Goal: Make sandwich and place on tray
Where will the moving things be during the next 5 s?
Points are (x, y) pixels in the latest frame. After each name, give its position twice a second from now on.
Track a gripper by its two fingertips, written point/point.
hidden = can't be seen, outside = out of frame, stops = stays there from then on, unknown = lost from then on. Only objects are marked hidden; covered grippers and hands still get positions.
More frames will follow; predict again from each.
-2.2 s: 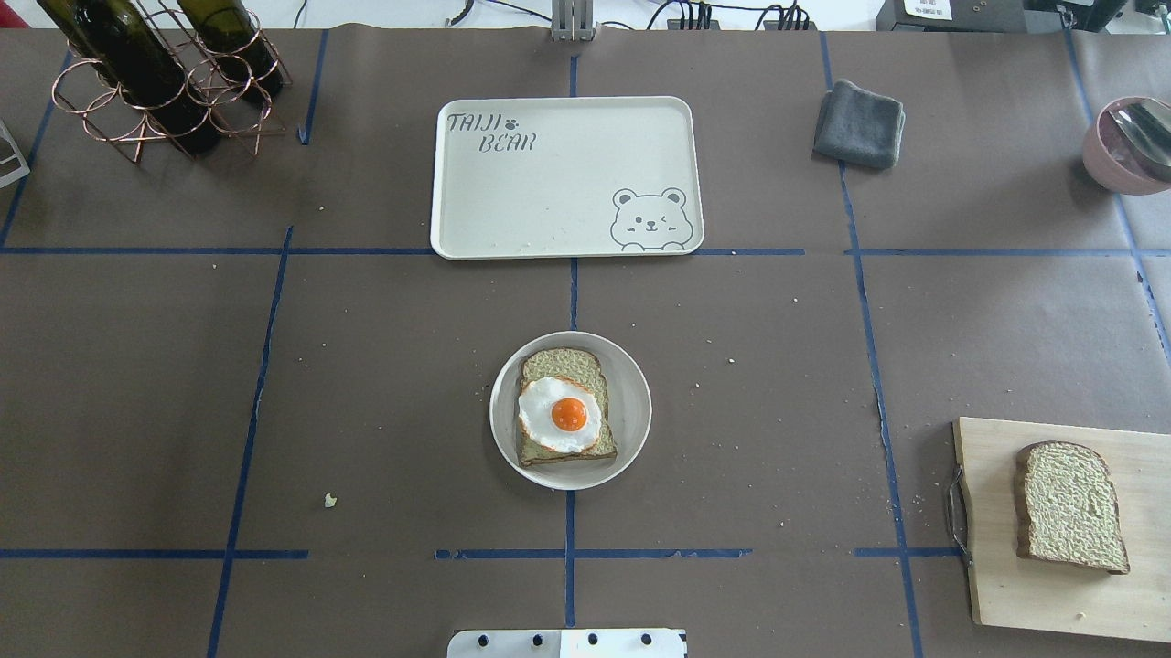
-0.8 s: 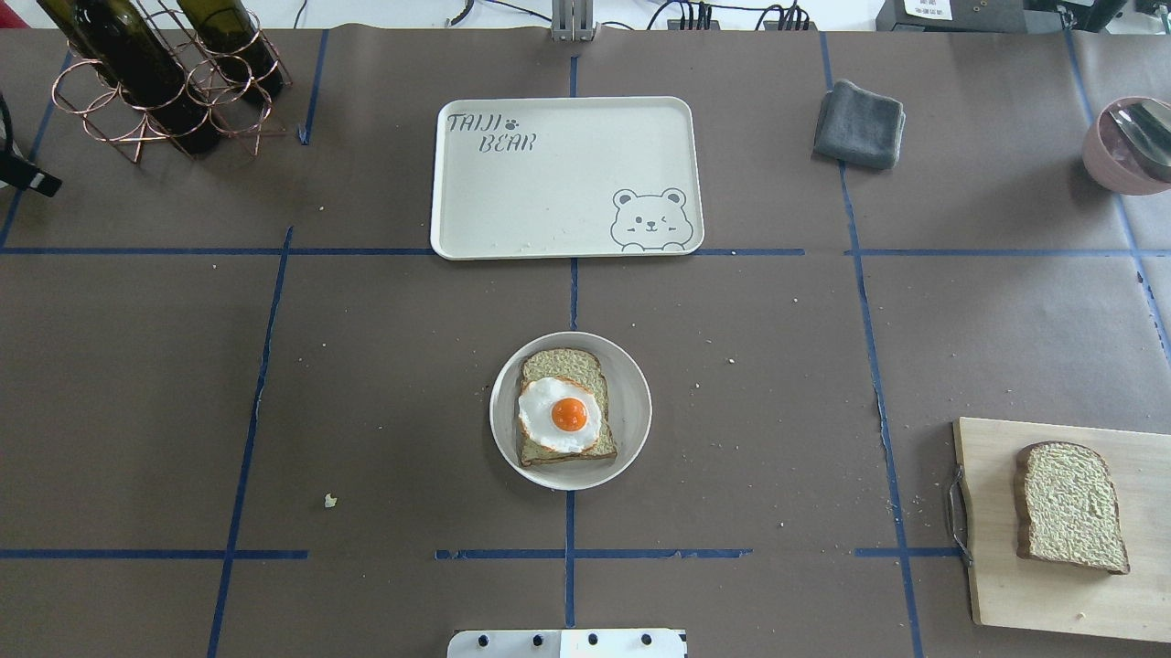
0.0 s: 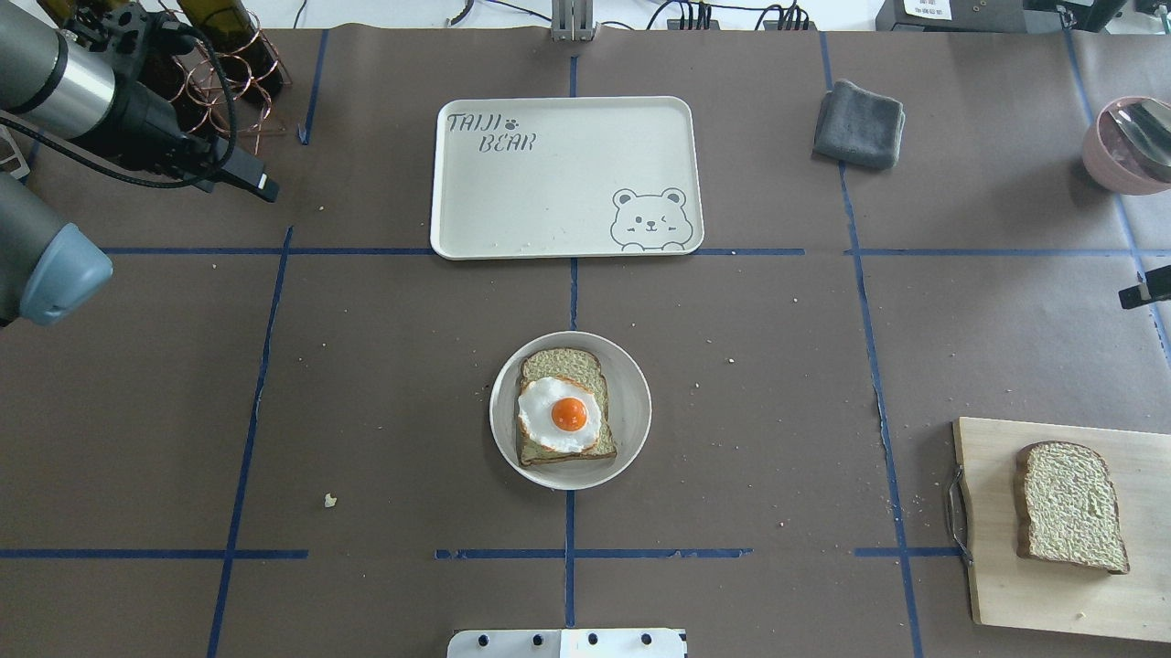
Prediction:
slice of bread: (1070, 506) (1070, 506) (1070, 506) (1070, 506) (1070, 506) (1070, 506) (1070, 506) (1073, 508) (1068, 507) (1011, 459) (931, 388)
robot's left gripper: (216, 188)/(273, 198) (269, 209)/(330, 211) (281, 211)/(343, 211) (281, 212)/(342, 212) stops
robot's right gripper: (1121, 294)/outside (1096, 395)/(1155, 401) (1085, 470)/(1148, 476) (1081, 496)/(1143, 501) (1086, 506)/(1138, 509) (1093, 509)/(1126, 511) (1096, 511)/(1129, 514) (1102, 513)/(1117, 514) (1099, 510)/(1102, 510) (1100, 492)/(1103, 492) (1045, 424)/(1047, 424)

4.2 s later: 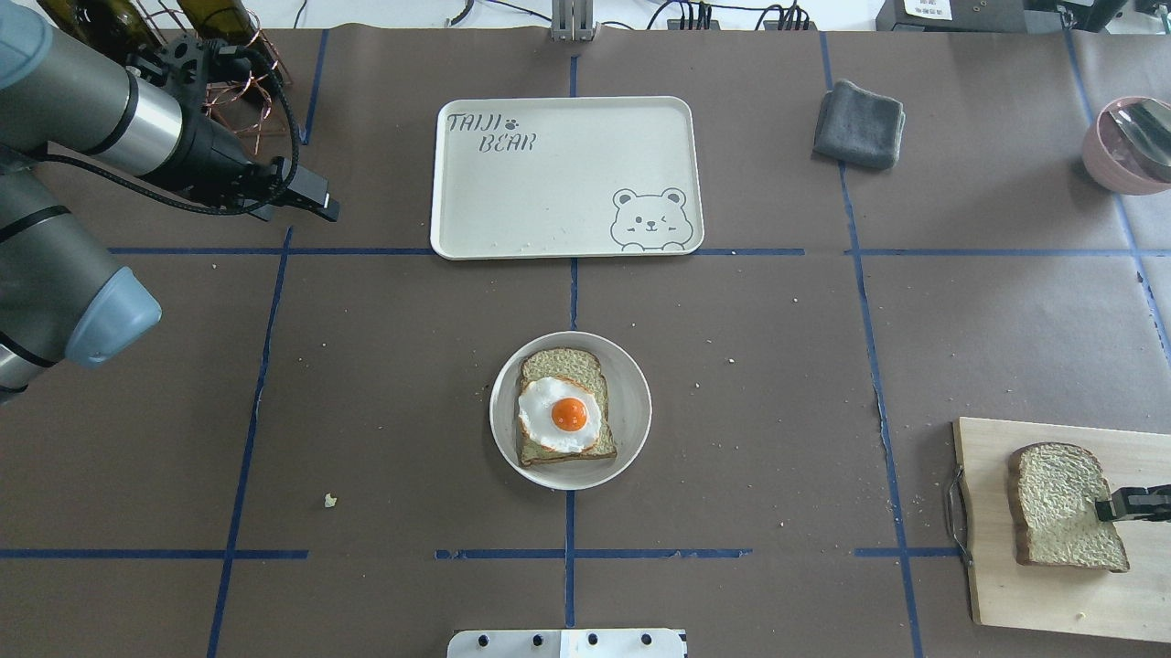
slice of bread: (1065, 506) (985, 436) (905, 366) (761, 338) (605, 361) (563, 388) (560, 398) stops
robot's left gripper: (276, 217)/(337, 217) (275, 217)/(336, 218) (275, 219)/(336, 219) (274, 220)/(334, 220) (273, 221)/(334, 220) (272, 221)/(333, 221) (272, 222)/(333, 221) (274, 223)/(335, 222) (314, 245)/(377, 242) (391, 323)/(455, 317) (445, 385)/(494, 383)
robot's right gripper: (1098, 508)/(1101, 508) (1099, 477)/(1101, 478) (998, 387)/(1000, 388) (801, 320)/(804, 320) (640, 367)/(643, 368) (600, 391)/(604, 391) (600, 406)/(603, 406) (586, 396)/(623, 401) (613, 329)/(677, 345) (698, 290)/(767, 299) (788, 277)/(858, 273)

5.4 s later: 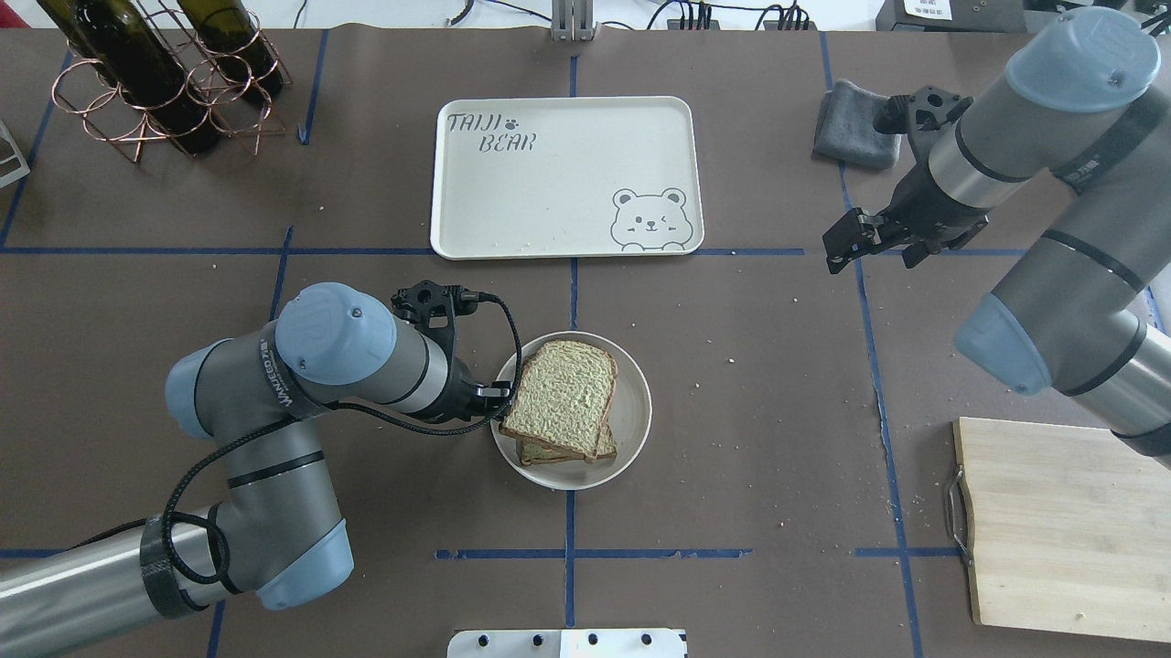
slice of bread: (560, 398) (561, 399) (562, 401) (575, 403) (590, 374) (601, 328) (600, 241) (584, 144) (571, 123) (579, 142) (584, 148)
round white plate: (571, 409) (570, 411) (569, 414) (577, 417) (591, 390) (608, 349) (611, 264) (599, 166) (581, 142) (585, 160) (585, 170)
slice of bread: (565, 408) (564, 409) (564, 410) (572, 413) (586, 387) (603, 349) (605, 267) (590, 170) (578, 147) (582, 164) (584, 174)
fried egg: hidden hidden hidden hidden (582, 394) (597, 353) (600, 268) (588, 170) (576, 147) (580, 164) (584, 174)
robot's left gripper: (472, 416)/(504, 415) (487, 429)/(513, 429) (492, 428)/(510, 428) (504, 422)/(510, 422) (514, 390)/(518, 389) (534, 373)/(537, 371) (547, 293)/(550, 291) (535, 205)/(537, 202) (534, 195)/(536, 193) (536, 218)/(546, 204) (482, 206)/(521, 161)
robot's right gripper: (831, 268)/(900, 262) (840, 266)/(909, 261) (842, 265)/(910, 259) (851, 267)/(919, 262) (917, 283)/(985, 273) (991, 293)/(1059, 279) (1118, 295)/outside outside stops

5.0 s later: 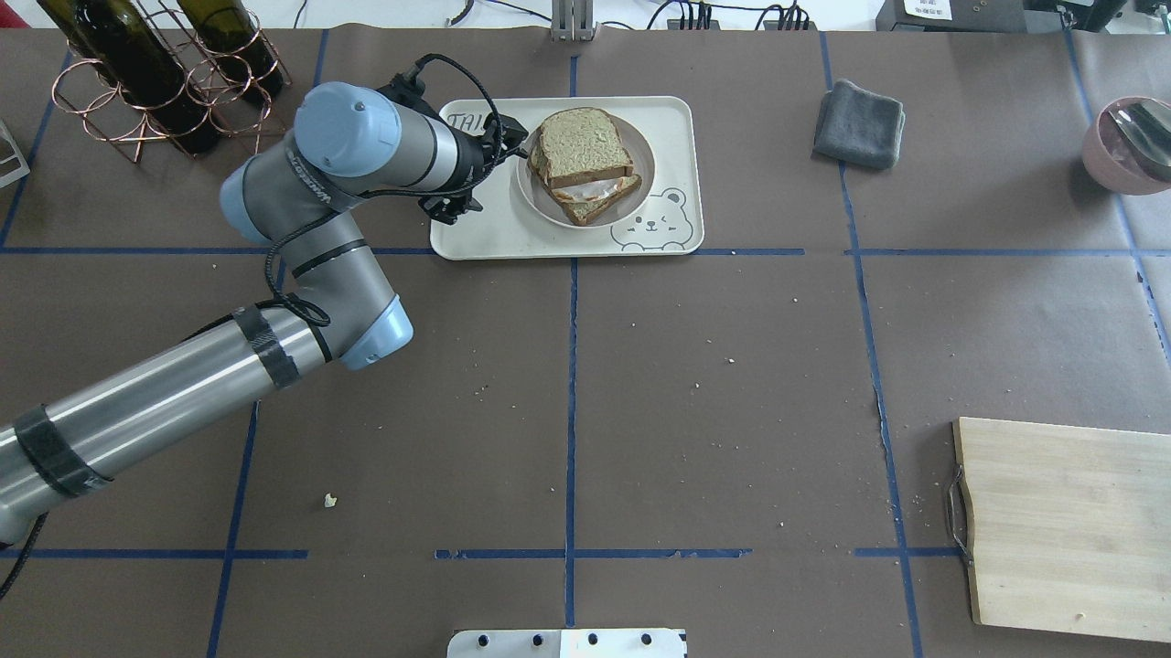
robot's left gripper: (483, 206)/(521, 161) (357, 182)/(414, 153) (196, 154)/(265, 160) (94, 146)/(164, 170) (35, 142)/(110, 165) outside outside outside outside stops

